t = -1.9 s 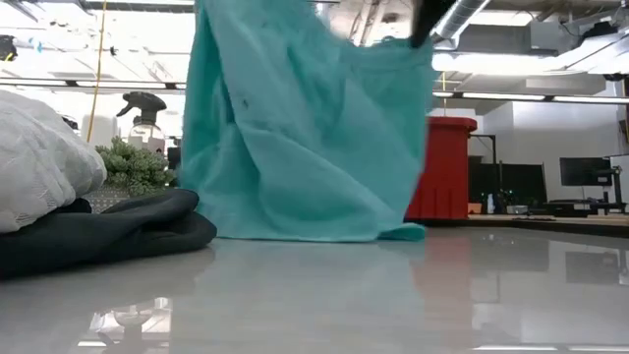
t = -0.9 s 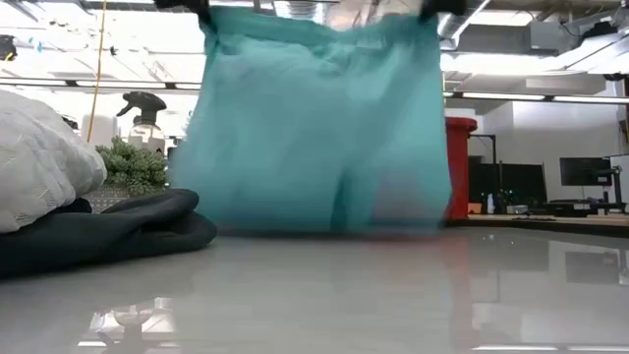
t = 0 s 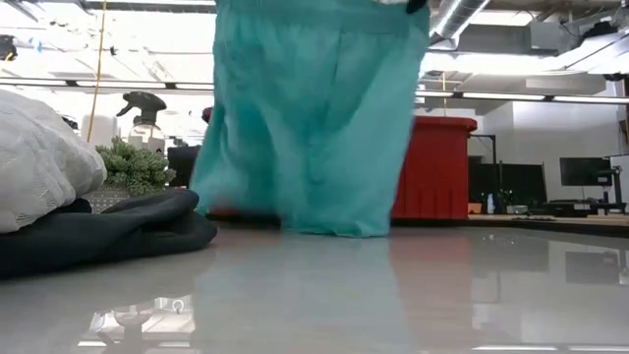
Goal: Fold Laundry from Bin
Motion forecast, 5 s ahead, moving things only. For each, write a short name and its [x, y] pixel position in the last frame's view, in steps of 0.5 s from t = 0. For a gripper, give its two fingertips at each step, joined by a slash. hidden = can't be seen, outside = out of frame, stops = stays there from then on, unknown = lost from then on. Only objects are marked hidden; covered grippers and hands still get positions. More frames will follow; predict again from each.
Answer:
teal shorts: [310, 114] [322, 118] [337, 118] [351, 118] [357, 128] [352, 152] [346, 177] [344, 187] stops
robot's left gripper: outside outside outside outside [193, 69]/[192, 69] [178, 66]/[178, 66] [171, 67]/[171, 67] [160, 71]/[160, 71] [163, 74]/[163, 74] stops
robot's right gripper: [411, 13]/[411, 13] outside outside outside outside outside [484, 52]/[476, 76] [427, 140]/[417, 159] [409, 137]/[403, 154] [445, 181]/[434, 190] [481, 211]/[461, 215]

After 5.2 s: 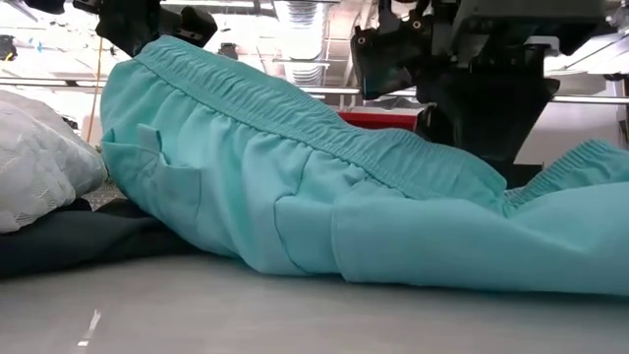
teal shorts: [344, 194] [344, 194] [364, 197] [381, 216] [380, 217] [382, 217] [385, 214] [385, 196] [394, 198] [397, 205] [400, 211]
robot's left gripper: [163, 77]/[163, 77] [163, 77]/[163, 77] [185, 65]/[184, 65] [174, 74]/[141, 68] [217, 115]/[180, 117] [211, 126]/[172, 123] [195, 146]/[178, 144] [143, 156]/[143, 156] [202, 126]/[202, 126] [209, 126]/[209, 126] [217, 129]/[208, 129]
robot's right gripper: [483, 218]/[462, 221] [504, 215]/[487, 221] [471, 216]/[471, 216] [441, 214]/[441, 214] [438, 214]/[438, 214] [444, 215]/[443, 215] [454, 215]/[454, 215] [525, 203]/[525, 203] [475, 170]/[475, 170] [497, 166]/[494, 170] [493, 163]/[494, 169]

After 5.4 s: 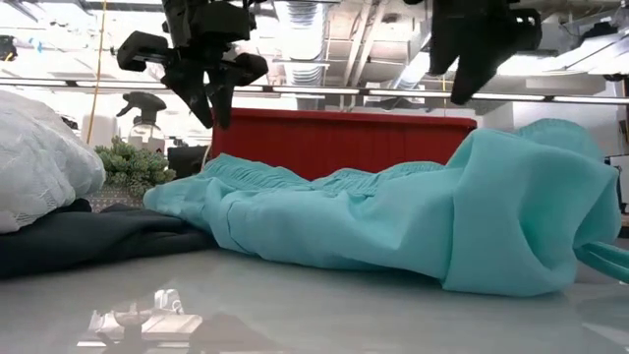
teal shorts: [403, 216] [403, 216] [403, 216] [403, 216] [403, 216] [404, 218] [405, 218] [407, 220] [411, 223] [415, 224] [417, 223]
robot's left gripper: [225, 128]/[212, 128] [229, 126]/[216, 125] [235, 123]/[223, 123] [235, 123]/[223, 123] [236, 122]/[224, 121] [237, 122]/[224, 121] [237, 122]/[225, 121] [238, 122]/[226, 121] [253, 115]/[242, 114] [280, 115]/[265, 114] [317, 116]/[315, 120]
robot's right gripper: [443, 78]/[463, 107] [458, 131]/[476, 160] [463, 141]/[468, 169] [437, 133]/[444, 173] [433, 132]/[440, 164] [423, 136]/[431, 177] [442, 143]/[449, 194] [457, 164]/[460, 216] [470, 230]/[470, 235] [474, 250]/[474, 252] [470, 252]/[470, 254]

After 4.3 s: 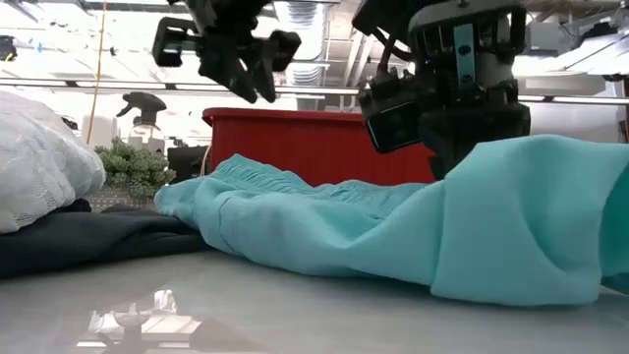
teal shorts: [413, 225] [417, 223] [417, 223] [405, 222] [393, 221] stops
robot's left gripper: [272, 102]/[257, 102] [313, 124]/[304, 126] [317, 108]/[313, 114] [288, 147]/[275, 134] [308, 166]/[284, 147] [292, 205]/[265, 187] [291, 190]/[266, 163] [290, 179]/[262, 152] [291, 182]/[257, 159] [277, 205]/[242, 185] [284, 210]/[253, 194]
robot's right gripper: [471, 240]/[471, 243] [470, 251]/[470, 253] [466, 251]/[466, 253] [458, 250]/[458, 251] [445, 249]/[445, 250] [442, 248]/[442, 250] [442, 248]/[441, 249] [441, 248]/[440, 250] stops

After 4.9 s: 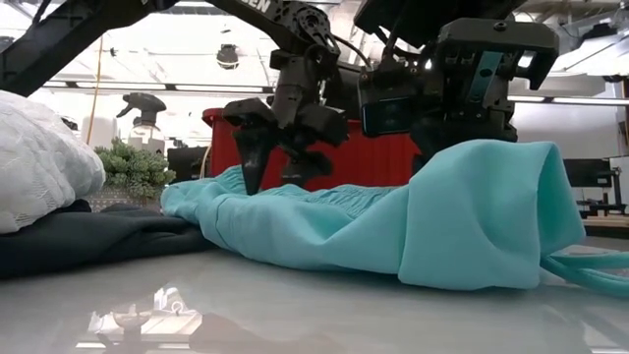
teal shorts: [391, 222] [384, 221] [376, 221] stops
robot's left gripper: [282, 210]/[251, 195] [321, 211]/[298, 208] [372, 198]/[360, 203] [385, 192]/[377, 198] [382, 193]/[385, 195] [309, 127]/[291, 96] [312, 105]/[302, 105] [273, 162]/[262, 157] [267, 169]/[256, 161] [265, 168]/[250, 148] [251, 189]/[243, 165]
robot's right gripper: [439, 248]/[438, 250] [433, 247]/[432, 249] [399, 236]/[399, 238] [413, 237]/[413, 239] [413, 238]/[413, 240] [420, 241]/[421, 243] [422, 242]/[423, 244] [417, 240]/[418, 242] stops

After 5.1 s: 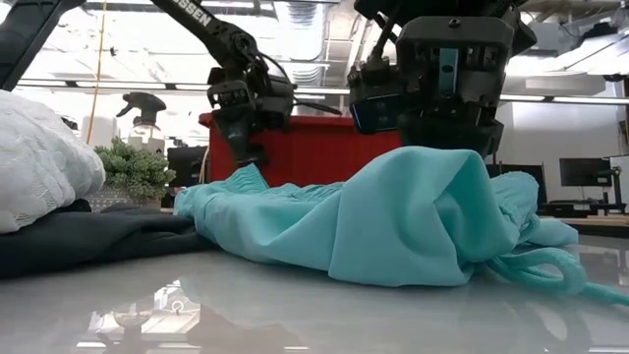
teal shorts: [376, 220] [378, 218] [379, 216] [368, 191] [355, 143] [356, 110] [339, 83] [364, 104] [346, 106] [355, 123] [373, 146]
robot's left gripper: [250, 189]/[242, 165] [263, 194]/[254, 176] [261, 193]/[260, 192] [245, 135]/[245, 135] [226, 82]/[226, 82] [234, 32]/[234, 32] outside [253, 5]/[253, 5] outside [185, 34]/[185, 34] [197, 56]/[197, 56]
robot's right gripper: [414, 240]/[415, 242] [416, 242]/[417, 244] [418, 242]/[418, 244] [425, 213]/[426, 215] [426, 35]/[427, 37] [455, 14]/[456, 14] outside [449, 4]/[449, 4] [441, 6]/[442, 6] [496, 43]/[495, 44] [531, 92]/[530, 92]

